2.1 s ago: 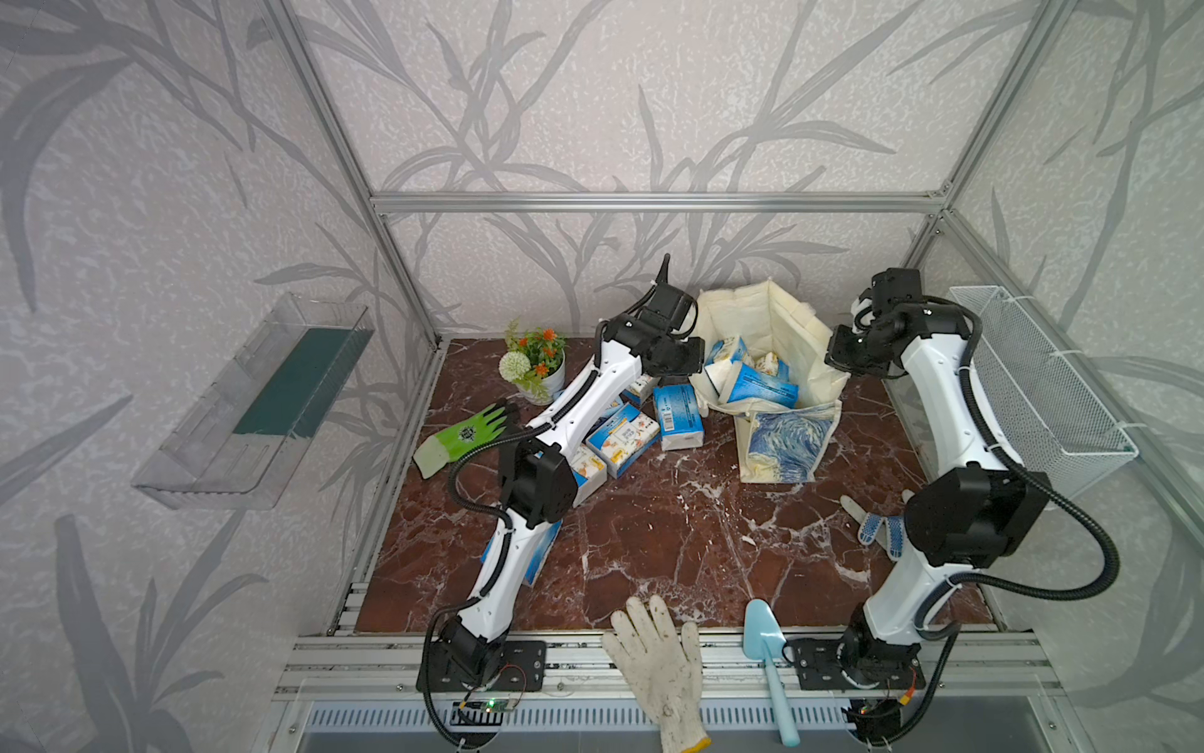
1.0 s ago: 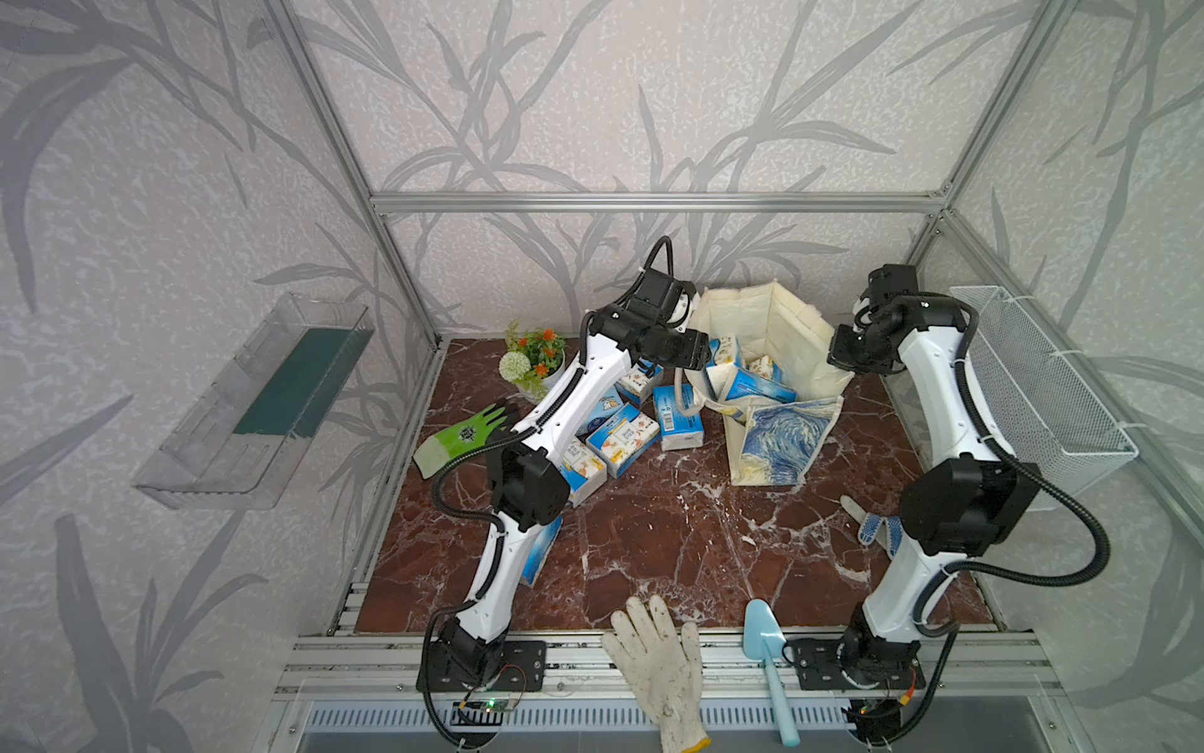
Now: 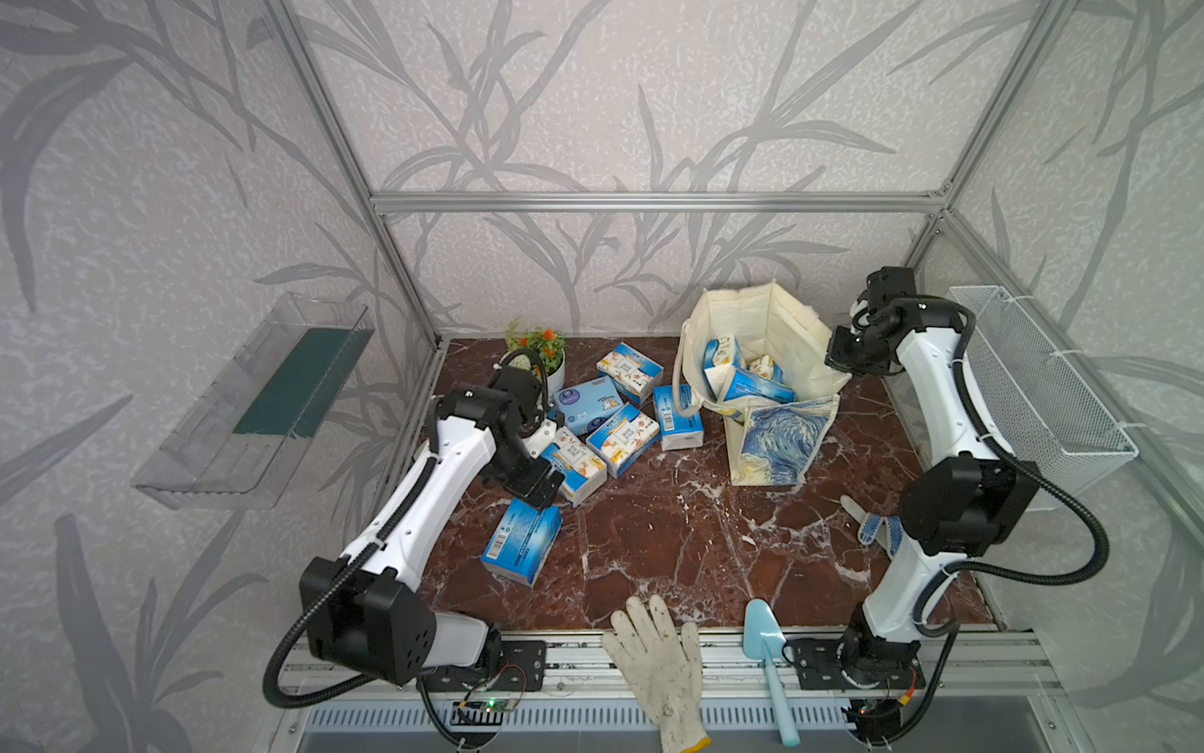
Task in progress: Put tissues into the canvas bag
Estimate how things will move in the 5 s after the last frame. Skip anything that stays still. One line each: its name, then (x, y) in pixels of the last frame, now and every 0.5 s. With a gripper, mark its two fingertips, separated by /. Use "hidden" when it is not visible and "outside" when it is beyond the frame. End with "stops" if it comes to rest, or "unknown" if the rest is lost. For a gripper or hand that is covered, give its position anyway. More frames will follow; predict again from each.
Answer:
blue tissue pack: (521, 542) (521, 542) (521, 542) (521, 543) (521, 541) (526, 492) (586, 410) (673, 341) (728, 331) (757, 355) (769, 356)
robot's left gripper: (507, 478)/(550, 503) (504, 498)/(545, 525) (508, 504)/(548, 529) (508, 517)/(547, 542) (520, 518)/(540, 531) (521, 481)/(541, 493) (570, 345)/(593, 356) (674, 319)/(695, 328) (720, 297)/(740, 303) (756, 337)/(779, 347) (743, 333)/(784, 351)

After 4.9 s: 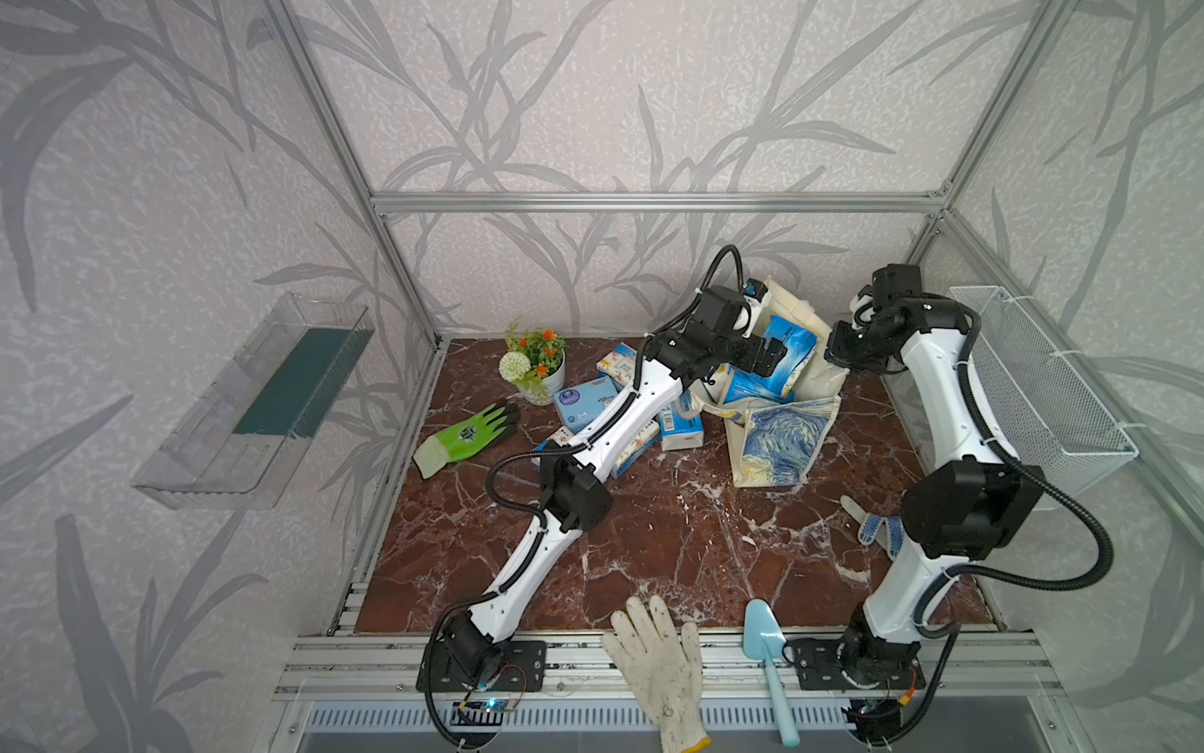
blue tissue pack: (771, 358) (762, 350) (760, 350) (758, 348) stops
robot's left gripper: (744, 333)/(786, 351) (741, 334)/(782, 354) (716, 324)/(759, 344) (734, 331)/(776, 353) (717, 340)/(754, 366) (694, 310)/(734, 334) (658, 287)/(705, 315) (573, 406)/(609, 436) (582, 421)/(615, 452) (604, 418)/(636, 444) (607, 426)/(637, 451)

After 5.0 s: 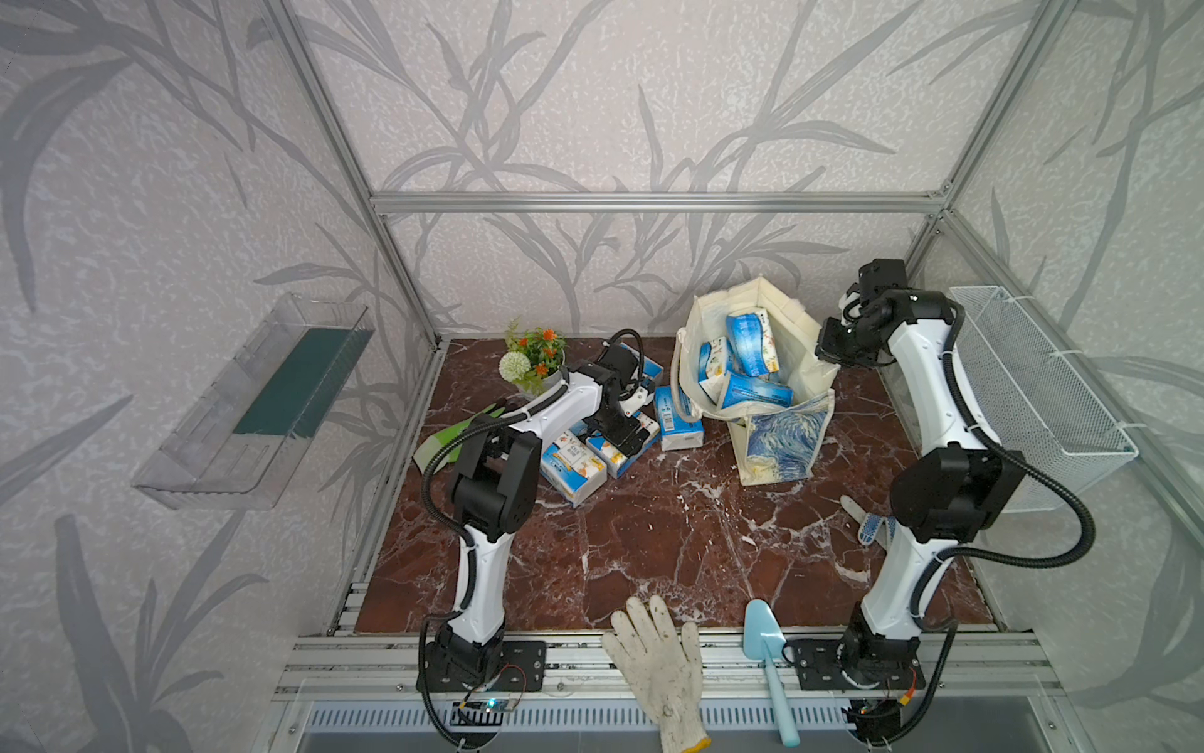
blue and white tissue pack: (623, 441) (621, 441) (623, 399) (660, 307) (747, 341) (760, 373) (760, 371) (760, 371) (758, 371) (764, 381) (769, 390)
robot's left gripper: (607, 426)/(637, 451) (607, 435)/(629, 454) (604, 397)/(629, 416) (634, 304)/(666, 321) (719, 338)/(748, 352) (736, 347)/(776, 367) (695, 330)/(735, 346) (656, 347)/(689, 352) (686, 374)/(687, 374) (709, 354)/(710, 354) (701, 352)/(703, 352)

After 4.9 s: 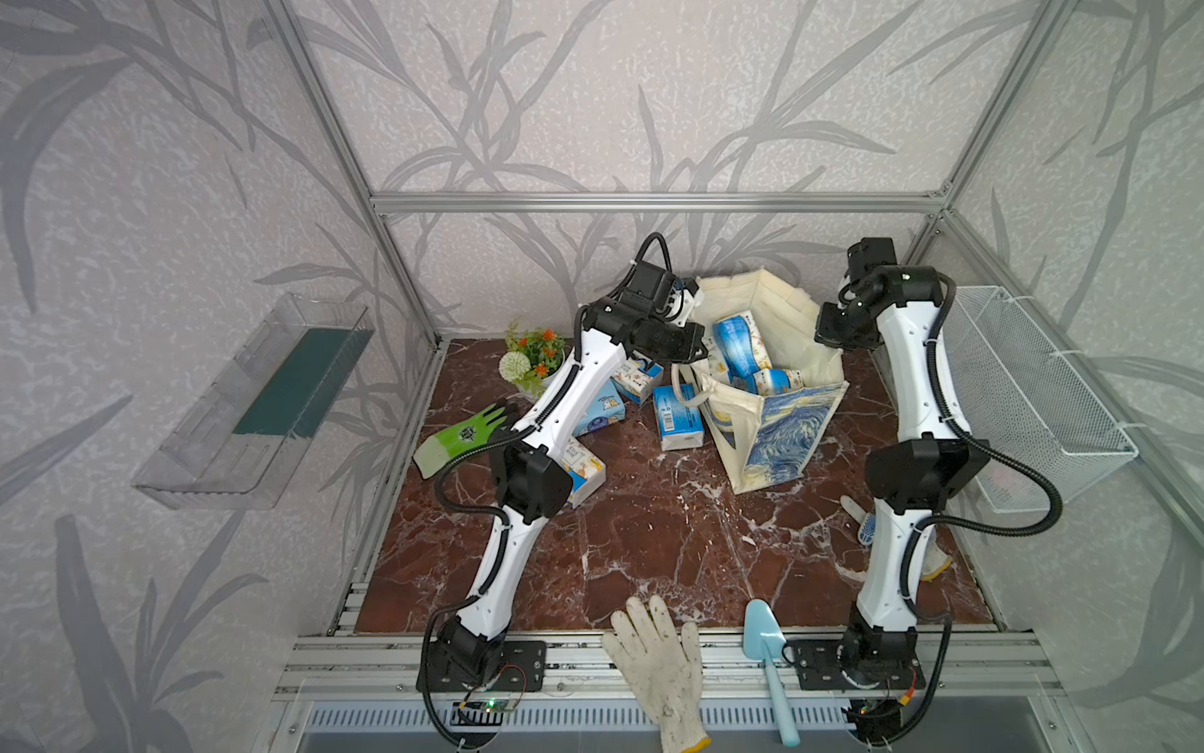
blue and white tissue pack: (568, 465) (568, 465) (568, 465) (568, 465) (568, 465) (568, 465) (568, 466) (569, 470) (569, 474) (579, 448) (607, 376)
robot's left gripper: (705, 352)/(706, 352) (677, 346)/(703, 350) (627, 319)/(665, 331) (562, 408)/(588, 445) (566, 421)/(562, 469) (581, 441)/(558, 483) (585, 453)/(558, 491) (588, 456)/(559, 492) (585, 469)/(563, 496) (583, 464)/(568, 487) (617, 369)/(618, 397)

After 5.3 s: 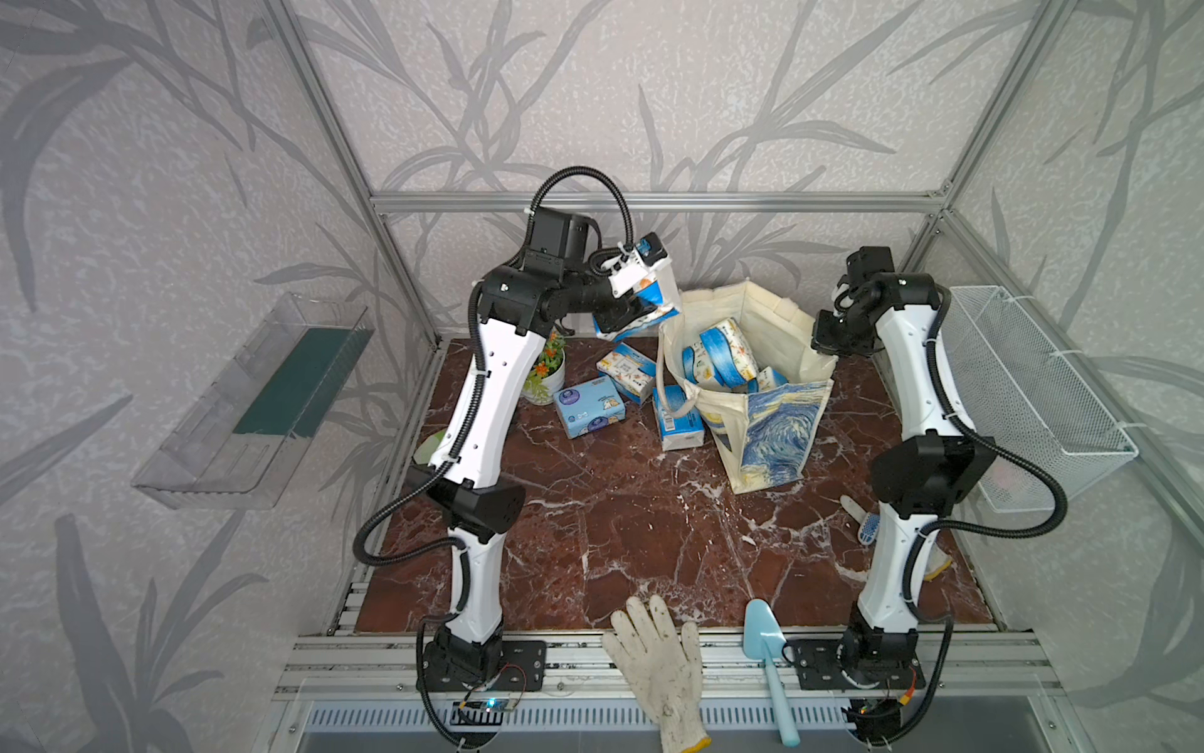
blue and white tissue pack: (636, 299) (691, 301) (731, 324) (748, 337) (726, 351) stops
robot's left gripper: (642, 282)/(655, 309) (730, 284)/(747, 305) (741, 304)/(765, 323) (742, 305)/(772, 327) (740, 310)/(774, 333) (728, 301)/(763, 327) (615, 300)/(654, 323) (595, 361)/(625, 394) (584, 359)/(604, 394) (590, 370)/(607, 403) (592, 378)/(609, 410)

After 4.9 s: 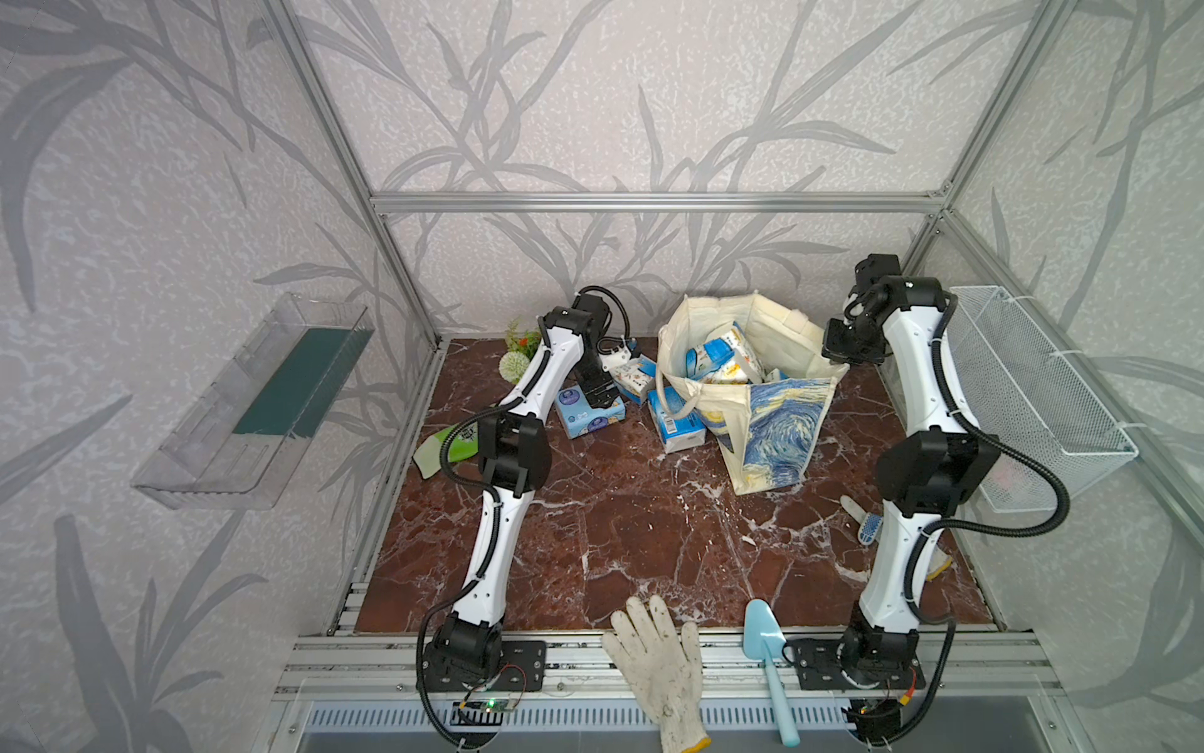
light blue tissue pack with purple logo: (589, 405) (589, 405) (591, 409) (590, 420) (586, 437) (585, 441) (585, 441) (584, 453) (582, 457) (583, 441) (589, 392)
robot's left gripper: (592, 374)/(609, 406) (593, 381)/(610, 412) (592, 387)/(609, 418) (593, 404)/(610, 433) (585, 405)/(605, 435) (587, 408)/(606, 436) (588, 418)/(607, 446) (585, 440)/(603, 466) (585, 444)/(599, 465) (586, 442)/(596, 455) (601, 341)/(615, 356)

